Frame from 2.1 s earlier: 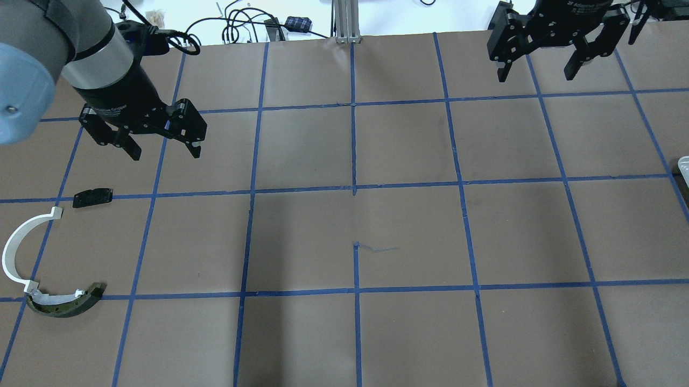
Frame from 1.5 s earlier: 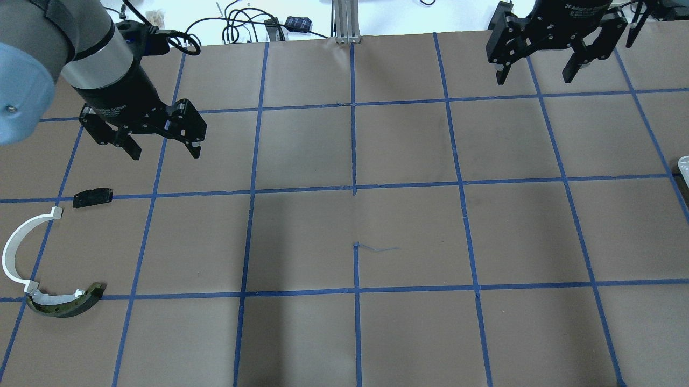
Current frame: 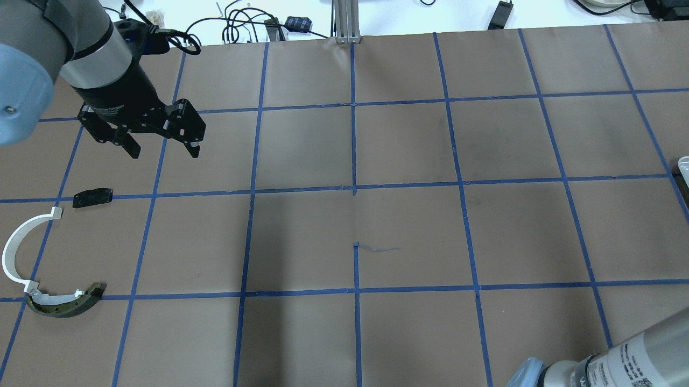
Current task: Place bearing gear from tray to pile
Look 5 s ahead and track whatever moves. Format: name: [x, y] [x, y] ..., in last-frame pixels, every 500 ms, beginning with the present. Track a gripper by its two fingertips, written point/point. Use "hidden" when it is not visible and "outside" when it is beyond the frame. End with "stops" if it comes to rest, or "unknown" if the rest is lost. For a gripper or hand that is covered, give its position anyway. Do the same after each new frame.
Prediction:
small black bearing gear: hidden hidden hidden hidden hidden hidden hidden [546, 103] [410, 135] [335, 181] [338, 197]
robot's right gripper: outside outside outside outside outside outside outside [549, 97]/[555, 97] [408, 131]/[414, 131] [333, 183]/[339, 183] [340, 176]/[353, 177]

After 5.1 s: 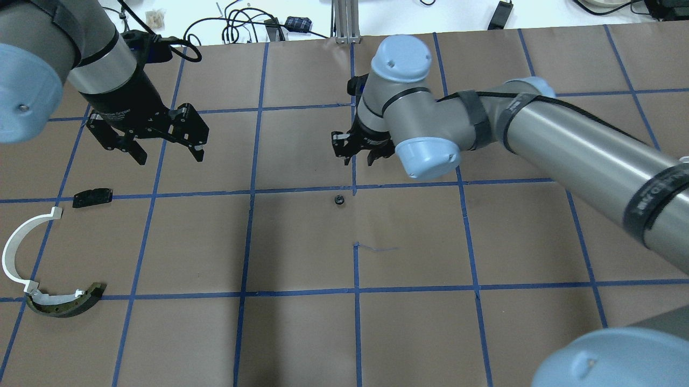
small black bearing gear: [339, 200] [339, 200] [339, 200] [339, 200] [339, 200] [339, 200] [339, 200] [338, 199] [331, 190] [311, 178] [229, 161]
small black bearing gear: hidden hidden hidden hidden hidden hidden hidden hidden hidden [644, 132] [497, 133]
robot's left gripper: [152, 159]/[202, 156] [170, 148]/[218, 146] [248, 145]/[290, 149] [292, 162]/[329, 169] [310, 176]/[345, 184] [319, 184]/[354, 193] [327, 188]/[359, 196] [335, 194]/[351, 198] [337, 192]/[348, 195] [314, 171]/[323, 173] [229, 148]/[238, 149]
robot's right gripper: [354, 161]/[374, 162] [512, 115]/[553, 111] [687, 140]/outside outside outside outside outside outside outside [657, 123]/[668, 122] [502, 123]/[512, 125]

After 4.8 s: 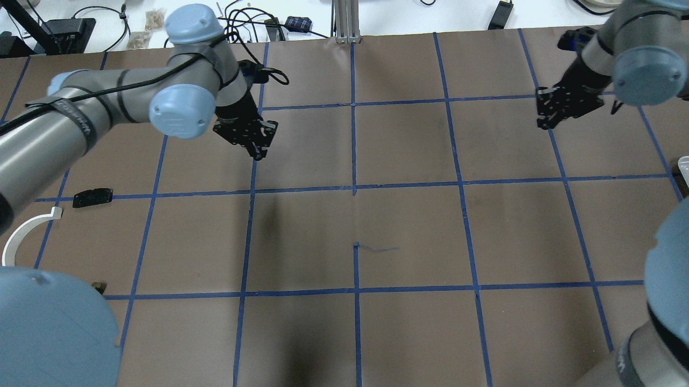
small black bearing gear: [258, 157] [169, 171] [107, 206] [78, 226] [66, 235] [62, 239] [62, 239] [62, 239] [62, 239] [62, 239] hidden
small black bearing gear: [544, 126] [401, 148] [333, 185] [329, 196] stops
robot's left gripper: [262, 151]/[271, 152] [169, 162]/[178, 161] [110, 201]/[119, 199] [81, 219]/[89, 217] [75, 228]/[84, 227] [66, 229]/[91, 226] [63, 226]/[95, 221] [75, 224]/[98, 221] [112, 187]/[147, 185] [213, 163]/[247, 166] [281, 165]/[316, 173]
robot's right gripper: [552, 121]/[563, 121] [399, 144]/[409, 146] [334, 183]/[344, 187] [361, 145]/[396, 157] [467, 102]/[517, 109] [488, 119]/[547, 117] [507, 119]/[569, 114] [502, 102]/[564, 99] [498, 93]/[560, 94] stops

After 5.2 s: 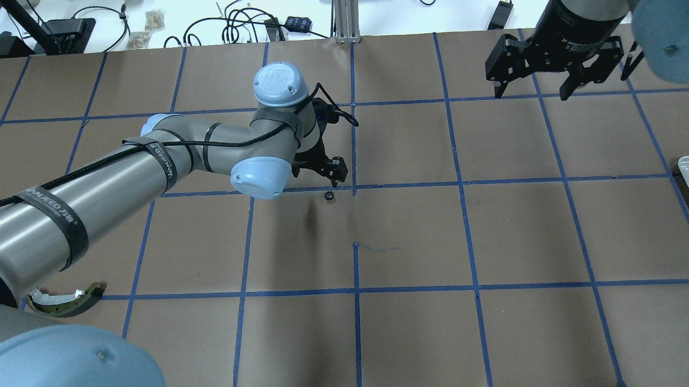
small black bearing gear: [329, 196] [329, 196] [329, 196] [329, 196] [314, 183] [230, 169] [136, 174] [80, 203] [64, 219] [64, 222] [65, 226]
robot's left gripper: [301, 171]/[336, 180] [316, 180]/[349, 191] [317, 182]/[348, 194] [327, 188]/[338, 192] [316, 179]/[325, 181] [240, 153]/[249, 153] [136, 166]/[145, 164] [81, 200]/[89, 198] [69, 213]/[77, 212] [71, 217]/[79, 216] [64, 221]/[82, 220]

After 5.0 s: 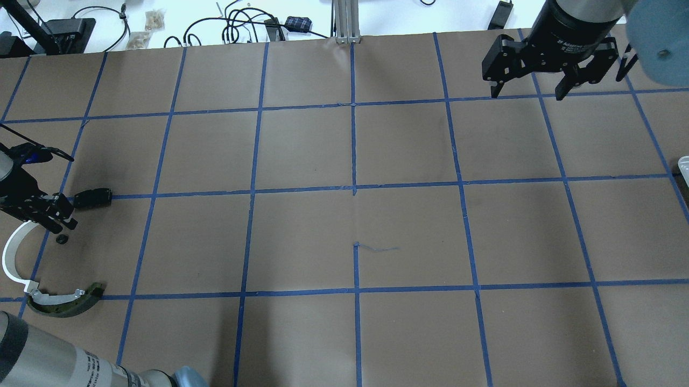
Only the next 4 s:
robot's left gripper: [65, 221]/[82, 220] [60, 219]/[86, 218] [56, 218]/[88, 216] [62, 220]/[86, 219] [56, 213]/[88, 212] [88, 178]/[121, 183] [144, 144]/[183, 148] [162, 140]/[207, 142] [161, 146]/[208, 145]

